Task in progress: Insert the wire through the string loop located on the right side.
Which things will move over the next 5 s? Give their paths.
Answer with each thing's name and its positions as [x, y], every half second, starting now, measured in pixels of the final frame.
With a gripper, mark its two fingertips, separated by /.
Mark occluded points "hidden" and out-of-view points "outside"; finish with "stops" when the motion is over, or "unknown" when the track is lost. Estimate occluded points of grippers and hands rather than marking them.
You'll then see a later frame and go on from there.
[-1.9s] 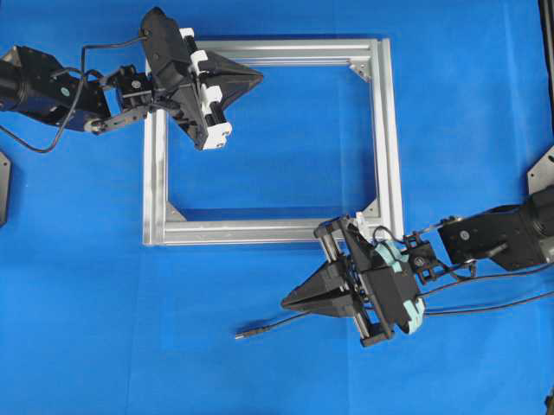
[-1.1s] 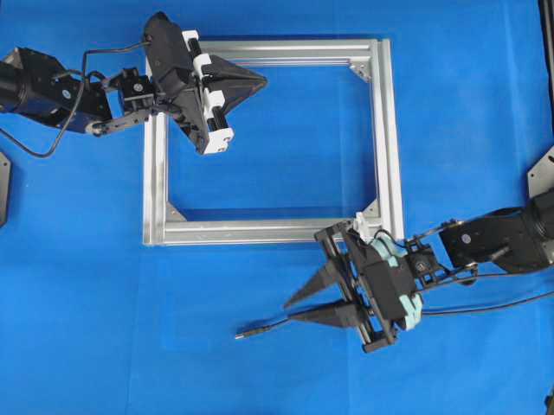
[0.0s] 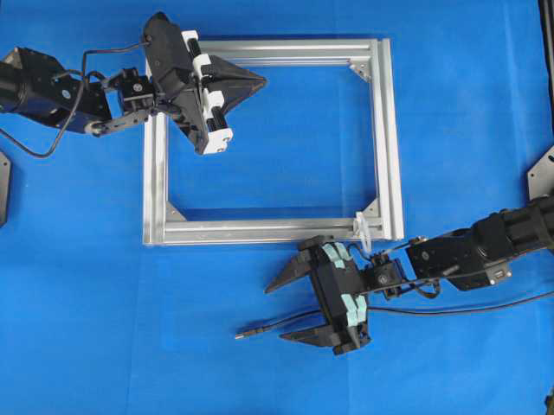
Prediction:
black wire with plug: [394, 311] [393, 304] [393, 305] [392, 304] [391, 303] [391, 303] [395, 300] [408, 293] [448, 274] [464, 260] [464, 240]
robot's right gripper: [274, 340]/[261, 291] [269, 320]/[267, 312] [269, 318]/[269, 316] [270, 316]/[270, 315] [271, 316]/[270, 314] [271, 316]/[271, 314] [271, 316]/[271, 314] [300, 305]/[300, 304] [395, 287]/[395, 285] [418, 275]/[418, 274] [414, 228]/[414, 226]

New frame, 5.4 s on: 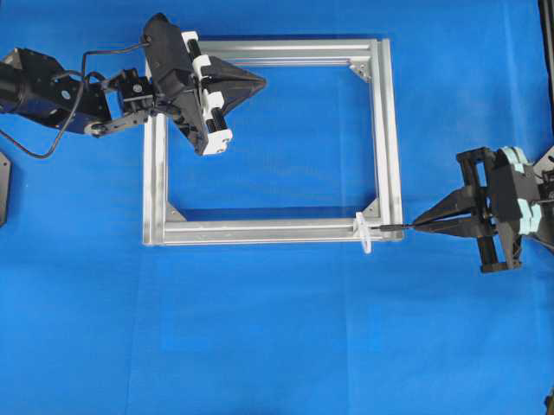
black wire with plug: [464, 225] [464, 225] [464, 225] [464, 225] [464, 225] [462, 226] [451, 230] [441, 233] stops
robot's left gripper: [259, 84]/[260, 88] [259, 84]/[260, 88] [259, 84]/[260, 88] [259, 84]/[260, 88] [259, 84]/[260, 88] [259, 84]/[260, 88] [259, 84]/[260, 88] [260, 89]/[262, 92] [271, 181]/[272, 185] [268, 233]/[268, 237] [327, 234]/[327, 238]
robot's right gripper: [414, 227]/[413, 226] [414, 227]/[413, 226] [413, 227]/[413, 226] [413, 227]/[413, 226] [413, 227]/[413, 226] [410, 228]/[409, 227] [371, 234]/[371, 233] [366, 235]/[365, 234] stops

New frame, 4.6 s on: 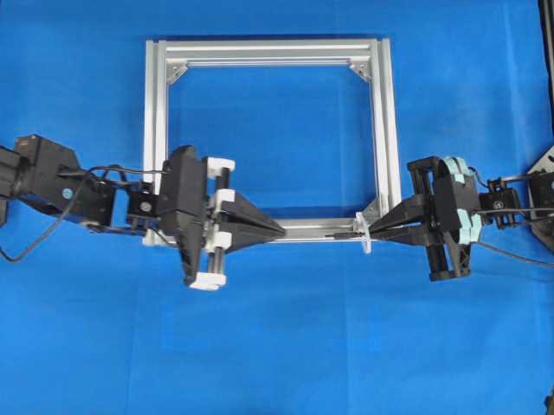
robot's left gripper: [276, 233]/[276, 237] [337, 230]/[336, 234] [345, 227]/[345, 231] [348, 208]/[347, 257] [345, 208]/[344, 263] [345, 218]/[346, 270] [345, 219]/[345, 270] [345, 220]/[345, 270] [346, 238]/[346, 246] stops
robot's right gripper: [366, 235]/[365, 234] [365, 235]/[365, 234] [365, 235]/[365, 234] [365, 235]/[365, 234] [365, 235]/[365, 234] [365, 235]/[365, 234] [365, 235]/[365, 233] [365, 235]/[365, 234] [365, 235]/[365, 234] [365, 236]/[365, 234] [370, 263]/[364, 207]

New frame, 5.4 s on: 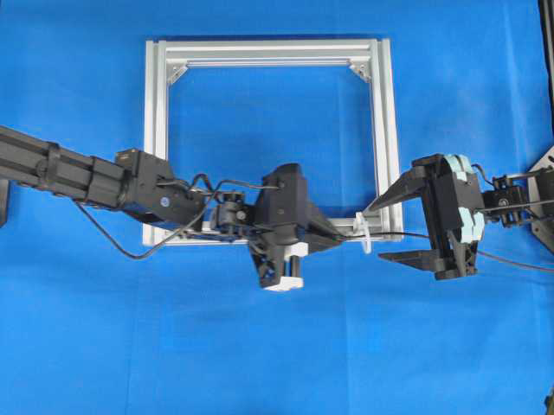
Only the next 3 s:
black wire with plug: [437, 239] [400, 253] [359, 245] [342, 243] [340, 242] [346, 239] [352, 237]
robot's left gripper: [334, 239]/[334, 248] [265, 240]/[264, 249] [179, 226]/[178, 234] [140, 232]/[138, 240] [132, 231]/[130, 240] [138, 219]/[128, 261] [139, 215]/[127, 266]

